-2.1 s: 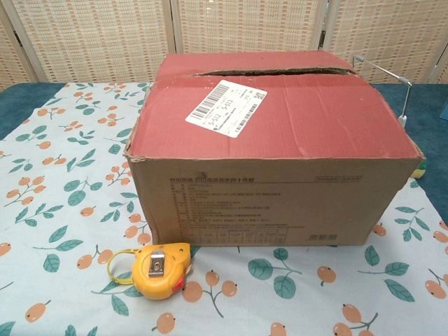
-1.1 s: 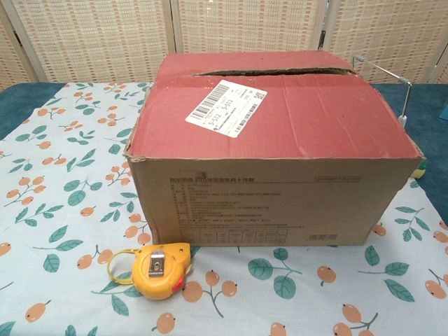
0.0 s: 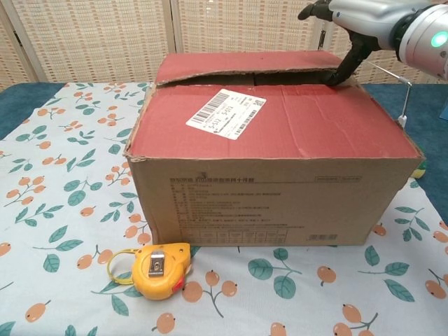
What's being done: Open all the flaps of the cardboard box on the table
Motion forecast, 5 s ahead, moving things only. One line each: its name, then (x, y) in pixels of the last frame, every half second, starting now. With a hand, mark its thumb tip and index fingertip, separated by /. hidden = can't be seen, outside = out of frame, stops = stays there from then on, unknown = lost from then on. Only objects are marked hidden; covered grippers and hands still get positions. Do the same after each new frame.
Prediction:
right robot hand: (323, 81)/(300, 18) (306, 34)/(295, 3) outside outside outside outside (375, 15)/(350, 9) (363, 41)/(335, 28) (360, 39)/(328, 25) (370, 23)/(339, 7) outside

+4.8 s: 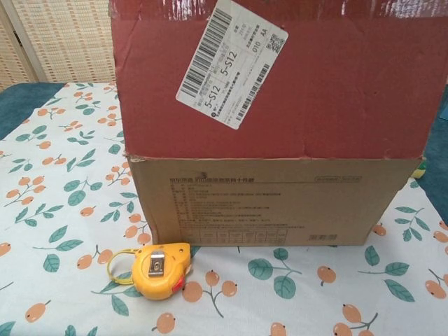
cardboard box with red flaps: (270, 147) (271, 162) (272, 168) (272, 168) (272, 168) (272, 168) (272, 168) (274, 167) (285, 167) (288, 168) (293, 169)
right robot hand: outside outside outside (406, 0)/(421, 12) (267, 57)/(291, 54) (221, 94)/(248, 87) (231, 107)/(255, 99) (256, 102)/(275, 94) (286, 52)/(307, 48) (392, 0)/(412, 3) outside

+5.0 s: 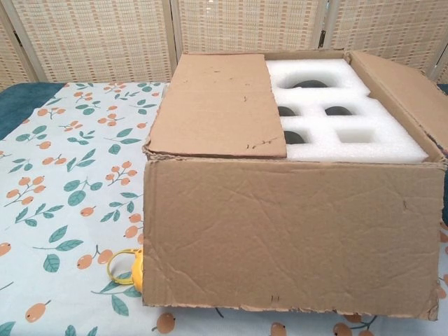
left robot hand: outside outside (0, 49)/(6, 81) (71, 36)/(106, 76) (190, 27)/(208, 75) (261, 32)/(265, 78) (292, 49)/(291, 90) (289, 60)/(285, 97) (276, 63)/(273, 97) (272, 63)/(269, 94) (275, 51)/(270, 85)

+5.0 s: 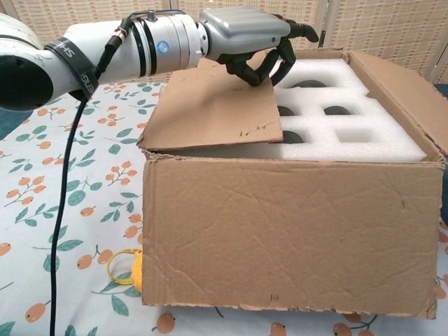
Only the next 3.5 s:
left robot hand: (275, 51)/(270, 85) (261, 29)/(265, 60) (250, 11)/(256, 38) (236, 0)/(243, 15) outside outside outside outside

